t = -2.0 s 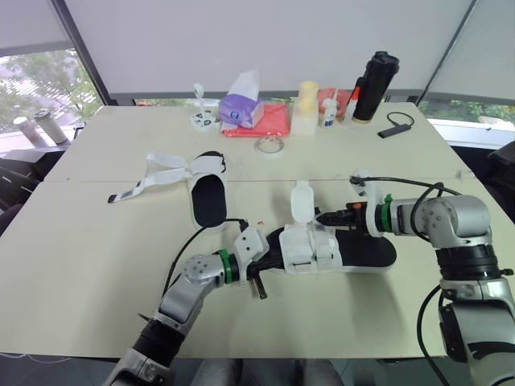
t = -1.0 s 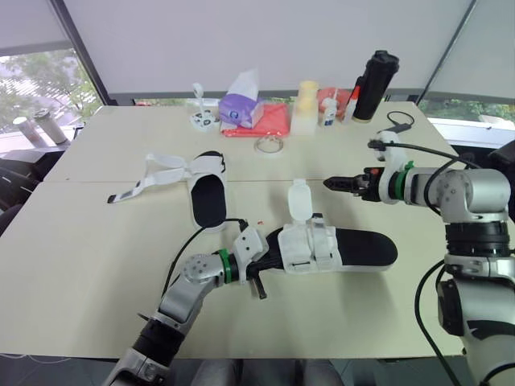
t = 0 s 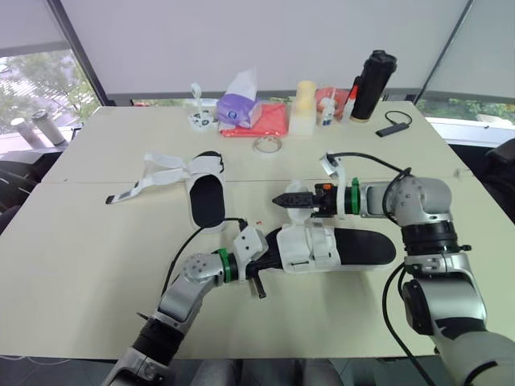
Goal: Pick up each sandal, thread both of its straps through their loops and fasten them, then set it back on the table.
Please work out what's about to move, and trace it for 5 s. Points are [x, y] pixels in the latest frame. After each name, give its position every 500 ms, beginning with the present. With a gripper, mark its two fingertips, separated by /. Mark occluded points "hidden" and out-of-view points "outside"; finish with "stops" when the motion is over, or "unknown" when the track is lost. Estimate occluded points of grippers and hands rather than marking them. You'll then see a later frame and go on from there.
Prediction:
right gripper: [272, 201]/[274, 199] [270, 181]/[272, 180] [270, 168]/[271, 166] [272, 164]/[274, 162] [278, 178]/[279, 176] [276, 225]/[278, 223] [276, 255]/[277, 253] [280, 278]/[278, 259] [329, 320]/[309, 285] [331, 305]/[330, 264] [313, 304]/[318, 272]

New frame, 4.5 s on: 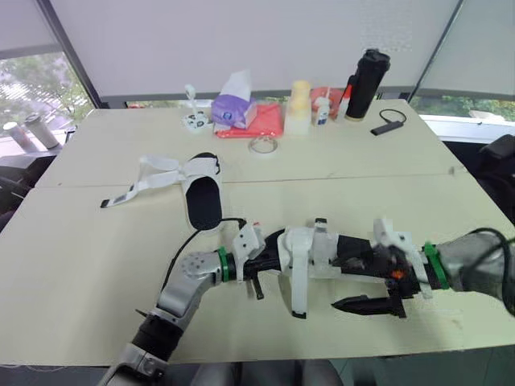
right gripper: [331, 305]/[330, 264] [313, 304]/[318, 272] [295, 303]/[305, 281] [292, 283]/[299, 274] [293, 251]/[296, 248] [287, 242]/[289, 239] [287, 246]/[289, 243] [291, 251]/[294, 248] [295, 261]/[299, 250] [298, 274]/[304, 247] [301, 286]/[310, 245]

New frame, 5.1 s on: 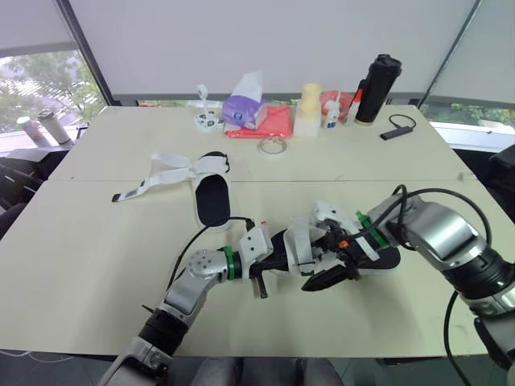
right gripper: [302, 289]/[311, 244] [312, 290]/[319, 259] [316, 291]/[323, 271] [299, 292]/[310, 275] [293, 290]/[301, 273] [292, 289]/[299, 272] [297, 286]/[300, 274] [303, 287]/[305, 279] [323, 326]/[327, 321] [309, 307]/[316, 297] [301, 291]/[310, 280]

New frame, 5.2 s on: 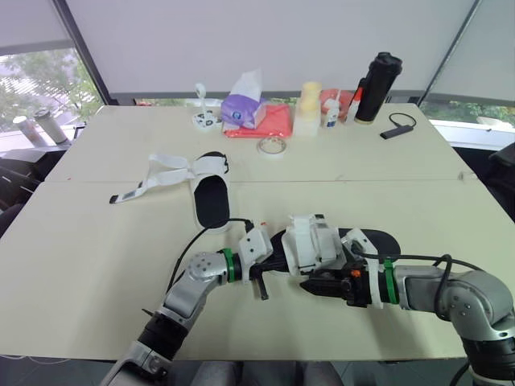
right gripper: [299, 285]/[308, 275] [296, 281]/[305, 271] [297, 278]/[304, 266] [296, 277]/[304, 265] [302, 277]/[305, 272] [304, 296]/[306, 294] [308, 263]/[314, 254] [305, 241]/[313, 230] [299, 247]/[305, 239] [293, 252]/[297, 247] [294, 260]/[299, 250]

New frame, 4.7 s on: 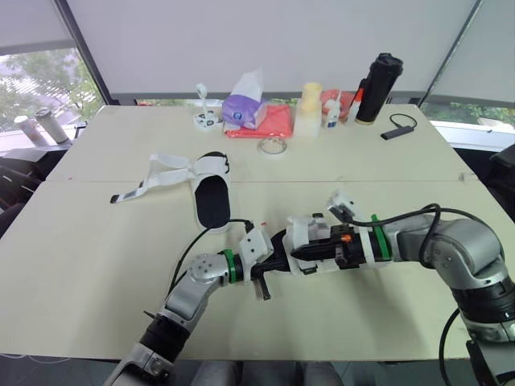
right gripper: [291, 254]/[294, 251] [296, 263]/[302, 250] [302, 272]/[311, 249] [316, 292]/[324, 267] [312, 296]/[321, 277] [299, 291]/[309, 273] [296, 289]/[305, 271] [297, 287]/[305, 270] [300, 282]/[305, 271] [304, 291]/[306, 287] [307, 303]/[309, 299]

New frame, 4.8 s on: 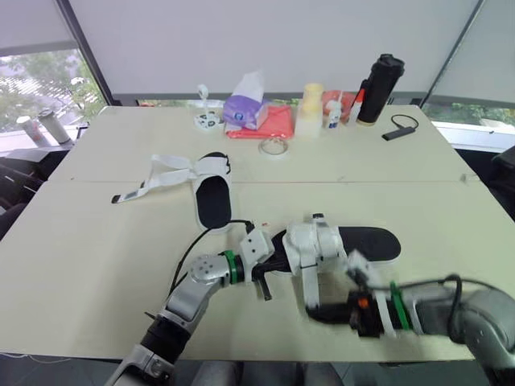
right gripper: [307, 312]/[308, 309] [308, 289]/[309, 285] [309, 265]/[310, 261] [303, 245]/[304, 242] [297, 236]/[301, 226] [294, 227]/[304, 209] [286, 229]/[296, 211] [280, 233]/[286, 222] [284, 226]/[286, 223] [286, 219]/[288, 216] [289, 220]/[291, 216]

